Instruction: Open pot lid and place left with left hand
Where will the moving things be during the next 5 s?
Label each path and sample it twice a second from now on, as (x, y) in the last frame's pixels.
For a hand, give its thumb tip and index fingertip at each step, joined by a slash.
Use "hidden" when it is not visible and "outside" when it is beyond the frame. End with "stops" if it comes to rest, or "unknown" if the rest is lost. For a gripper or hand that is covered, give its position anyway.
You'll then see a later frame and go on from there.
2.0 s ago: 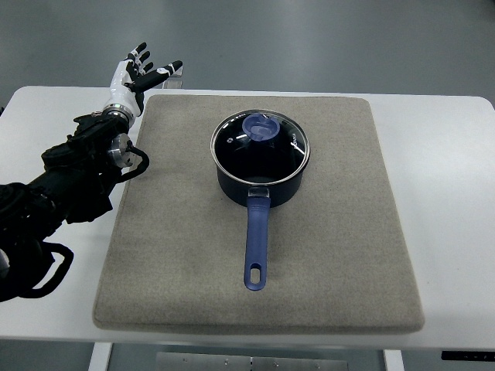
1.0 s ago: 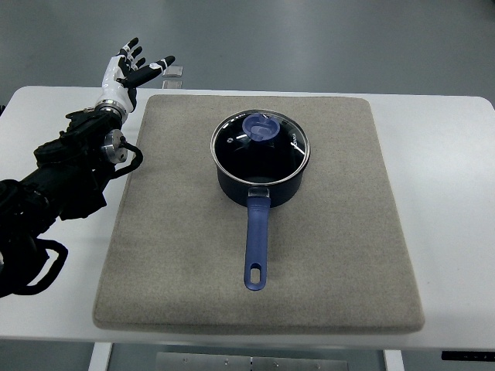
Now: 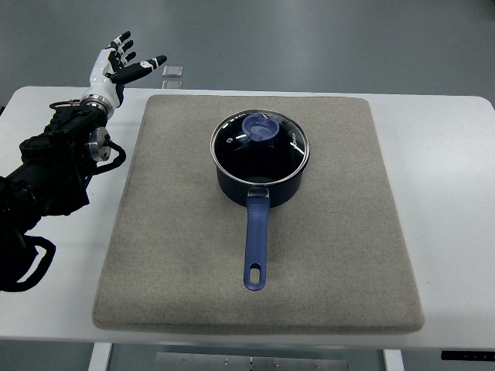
white and black robot hand: (166, 58)/(129, 32) (185, 59)/(156, 19) (224, 67)/(225, 11) (254, 81)/(268, 22) (265, 89)/(287, 29) (266, 78)/(285, 15) (271, 83)/(291, 19) (268, 97)/(313, 40) (246, 129)/(311, 88) (216, 139)/(280, 117) (220, 135)/(282, 120)

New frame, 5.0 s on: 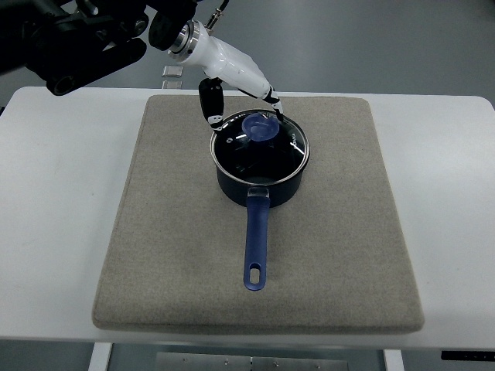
white and black robot hand: (220, 135)/(282, 120) (227, 139)/(291, 126) (230, 143)/(294, 129) (230, 146)/(296, 132) (229, 150)/(294, 138) (232, 148)/(295, 135) (239, 144)/(298, 132) (241, 145)/(296, 134) (241, 144)/(284, 134) (244, 142)/(283, 134) (246, 140)/(285, 132)

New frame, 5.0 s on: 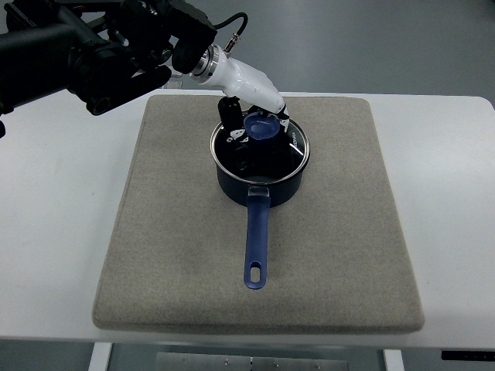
glass pot lid with blue knob: (260, 146) (258, 140) (232, 126) (201, 109) (169, 93) (156, 118) (155, 133) (162, 142) (170, 150) (173, 156) (173, 159)
white and black robot hand: (246, 141)/(285, 132) (249, 136)/(285, 128) (225, 122)/(258, 113) (195, 107)/(224, 97) (164, 91)/(190, 80) (152, 117)/(175, 106) (150, 133)/(172, 121) (157, 142)/(178, 128) (166, 150)/(187, 136) (171, 156)/(190, 142) (170, 160)/(194, 143)

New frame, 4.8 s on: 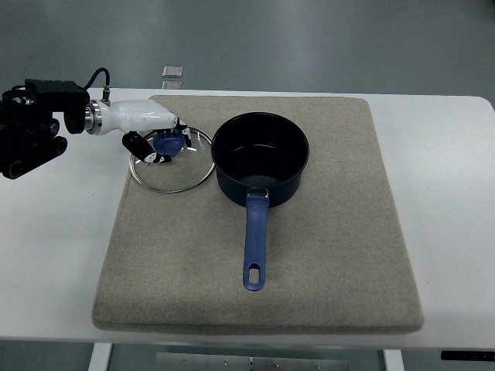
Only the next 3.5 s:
white and black robot hand: (170, 160)/(189, 146) (169, 161)/(200, 138) (162, 162)/(204, 125) (165, 88)/(201, 25) (160, 51)/(165, 14) (155, 14)/(130, 4) (147, 4)/(112, 3) (140, 18)/(108, 17)

